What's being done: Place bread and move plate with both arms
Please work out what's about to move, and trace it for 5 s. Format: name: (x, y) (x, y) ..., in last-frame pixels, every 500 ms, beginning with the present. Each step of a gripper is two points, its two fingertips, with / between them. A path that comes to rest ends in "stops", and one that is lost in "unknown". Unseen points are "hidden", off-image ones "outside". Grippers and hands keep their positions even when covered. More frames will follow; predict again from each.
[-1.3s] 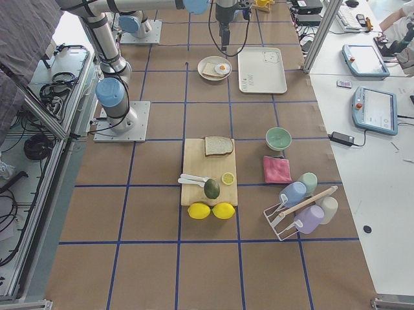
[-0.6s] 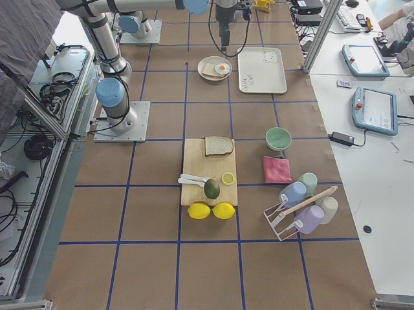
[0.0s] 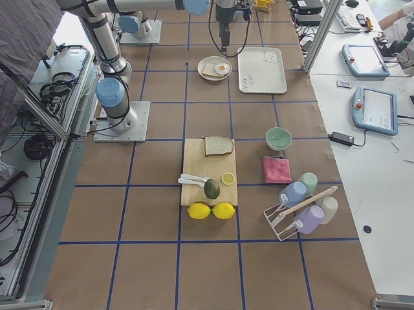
robot's right gripper: (222, 37)/(224, 51) (222, 37)/(224, 51) (223, 38)/(225, 52) (223, 38)/(225, 51) (224, 43)/(227, 56) (227, 87)/(228, 105) (228, 128)/(230, 147) (227, 138)/(228, 156) (221, 140)/(222, 158) (218, 142)/(219, 158) (217, 145)/(218, 158)

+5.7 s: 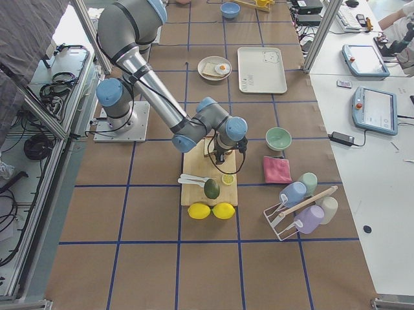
brown-crusted bread slice: (219, 146) (219, 145) (219, 144) (223, 127) (227, 93) (226, 63) (219, 49) (218, 47) (218, 51) (218, 53) (218, 55)
robot's right gripper: (215, 151)/(215, 156) (214, 153)/(214, 153) (213, 143)/(213, 143) (218, 125)/(218, 125) (226, 89)/(226, 89) (220, 50)/(220, 50) (214, 37)/(214, 37) (213, 42)/(213, 42) (214, 45)/(214, 45) stops

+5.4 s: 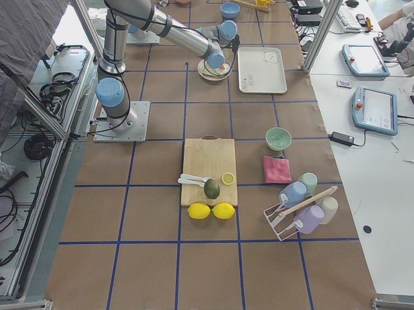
brown-crusted bread slice: (219, 57) (218, 61) (217, 64) (217, 64) (217, 64) (217, 64) (217, 64) (217, 64) (217, 64) (227, 55) (246, 53)
round cream plate: (214, 68) (214, 68) (214, 68) (214, 68) (214, 68) (214, 68) (214, 68) (214, 68) (214, 68) (224, 60) (244, 57)
pale bread slice: (213, 70) (213, 70) (213, 70) (213, 70) (213, 70) (213, 70) (213, 70) (213, 70) (213, 70) (223, 62) (244, 59)
robot's left gripper: outside outside outside outside (219, 13)/(221, 18) (215, 36)/(217, 41) (215, 48)/(216, 53) (214, 55)/(215, 58) (214, 57)/(215, 57) (222, 50)/(222, 50) (244, 42)/(244, 43)
robot's right gripper: (215, 49)/(215, 49) (218, 53)/(217, 57) (222, 56)/(220, 69) (226, 59)/(225, 73) (234, 52)/(236, 67) (231, 43)/(234, 58) (231, 37)/(234, 50) stops

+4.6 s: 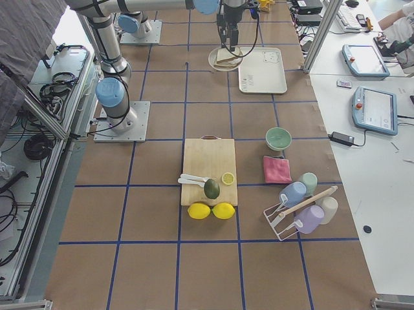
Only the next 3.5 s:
brown-crusted bread slice: (228, 54) (249, 52) (260, 56) (261, 60) stops
round cream plate: (225, 59) (247, 57) (258, 61) (261, 66) stops
pale bread slice: (224, 61) (247, 59) (258, 63) (260, 68) stops
robot's left gripper: (224, 48)/(224, 48) (246, 43)/(247, 43) (256, 51)/(256, 51) (255, 49)/(257, 51) (244, 26)/(249, 31) outside/(227, 4) outside outside

